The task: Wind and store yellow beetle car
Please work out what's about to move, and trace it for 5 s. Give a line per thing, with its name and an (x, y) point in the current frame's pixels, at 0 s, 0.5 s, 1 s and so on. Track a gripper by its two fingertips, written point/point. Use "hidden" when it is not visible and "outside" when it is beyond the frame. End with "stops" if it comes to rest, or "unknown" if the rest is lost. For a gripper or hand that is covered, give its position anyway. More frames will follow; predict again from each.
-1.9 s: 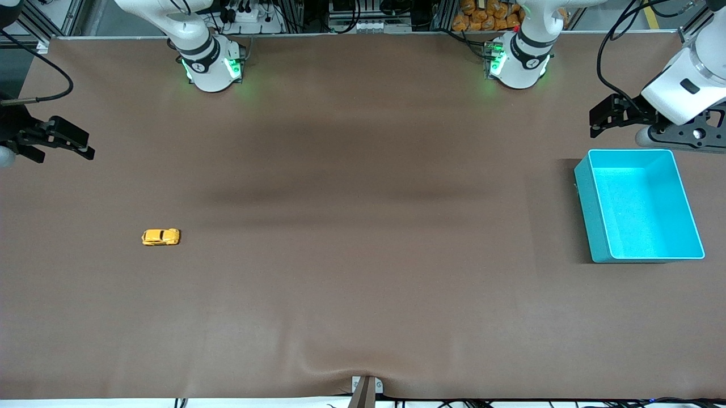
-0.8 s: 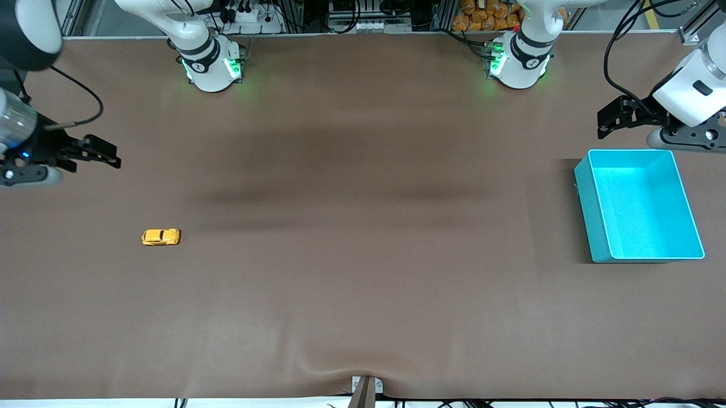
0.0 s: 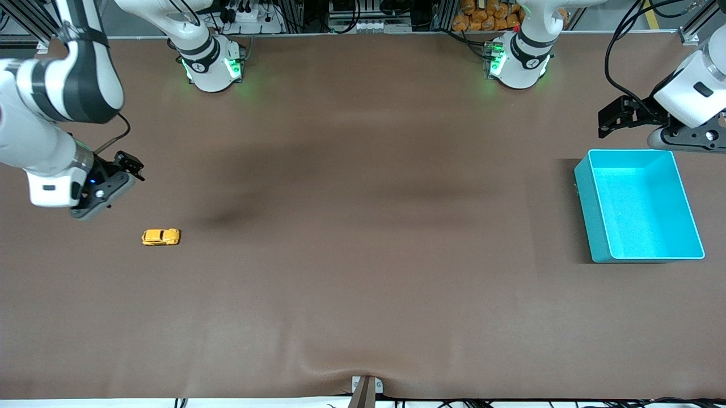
robot's right gripper: (110, 204)/(140, 179) (132, 228)/(147, 196) (156, 242)/(160, 213) (150, 241)/(151, 214) (150, 242)/(151, 215) (156, 243)/(158, 217) (157, 243)/(160, 217) (157, 244)/(161, 220) (159, 243)/(162, 224) stops

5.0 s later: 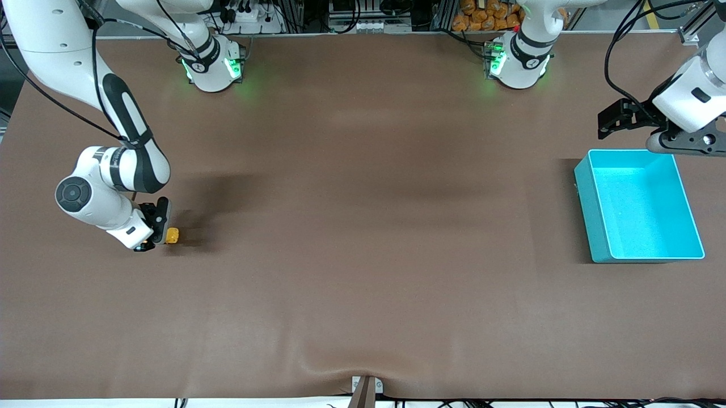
yellow beetle toy car: (160, 236) (155, 236) (149, 236) (140, 236) (132, 237) (123, 237) (115, 237) (106, 237) (99, 237) stops
robot's right gripper: (159, 241)/(161, 229) (154, 241)/(157, 229) (148, 241)/(150, 229) (140, 242)/(142, 230) (130, 242)/(133, 230) (121, 242)/(123, 230) (113, 242)/(116, 230) (104, 242)/(107, 230) (95, 243)/(98, 231) (89, 242)/(92, 231) (88, 243)/(91, 230)

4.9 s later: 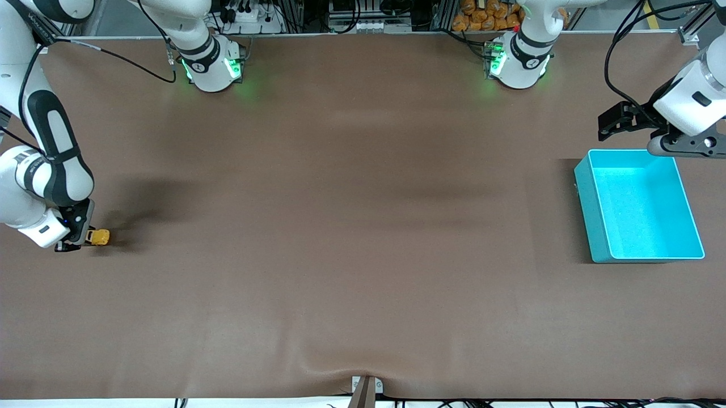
yellow beetle toy car: (91, 237) (104, 237) (193, 235) (290, 224) (386, 214) (466, 205) stops
robot's left gripper: (602, 137)/(650, 139) (602, 137)/(650, 140) (602, 137)/(650, 140) (602, 137)/(650, 140) (602, 138)/(649, 140) (601, 138)/(649, 140) (592, 148)/(638, 148) (543, 190)/(579, 172) (502, 226)/(515, 192) (496, 230)/(493, 197) (477, 224)/(474, 193)
robot's right gripper: (88, 243)/(91, 230) (79, 250)/(85, 223) (67, 256)/(75, 225) (66, 255)/(75, 224) (67, 254)/(77, 224) (64, 256)/(78, 225) (77, 269)/(104, 239) (86, 260)/(120, 234) (62, 225)/(103, 205) (41, 170)/(85, 159) (15, 167)/(60, 158)

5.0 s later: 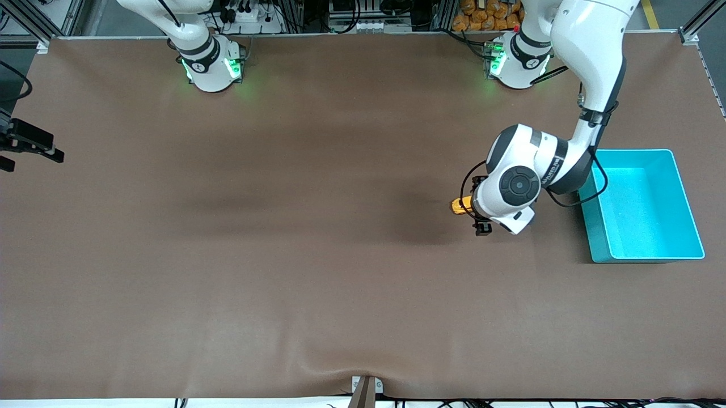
yellow beetle toy car: (470, 204) (470, 204) (470, 204) (470, 204) (470, 205) (481, 211) (514, 222) (563, 222) (606, 214) (649, 206) (643, 211)
robot's left gripper: (476, 224)/(473, 192) (471, 222)/(467, 193) (470, 220)/(467, 192) (471, 218)/(468, 191) (470, 212)/(469, 196) (474, 215)/(473, 201) (511, 227)/(513, 213) (575, 230)/(580, 216) (627, 221)/(636, 209) (653, 207)/(666, 198) (636, 211)/(651, 205)
robot's right gripper: (17, 168)/(62, 159) (38, 158)/(82, 150) (31, 140)/(77, 134) (37, 140)/(84, 134) (51, 139)/(98, 132) (65, 140)/(112, 131) (77, 136)/(124, 128) (73, 137)/(121, 130) (60, 139)/(109, 134) (38, 138)/(86, 135) (41, 132)/(88, 128)

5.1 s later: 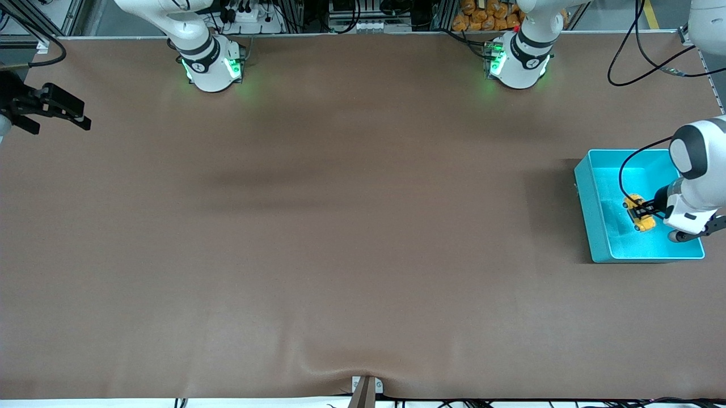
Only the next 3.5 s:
yellow beetle toy car: (639, 213) (625, 217) (619, 217) stops
robot's left gripper: (634, 213)/(648, 208) (621, 217)/(635, 212) (615, 217)/(632, 212) (617, 224)/(647, 214) (642, 231)/(677, 222) (684, 210)/outside (657, 176)/(710, 174) (615, 142)/(663, 146)

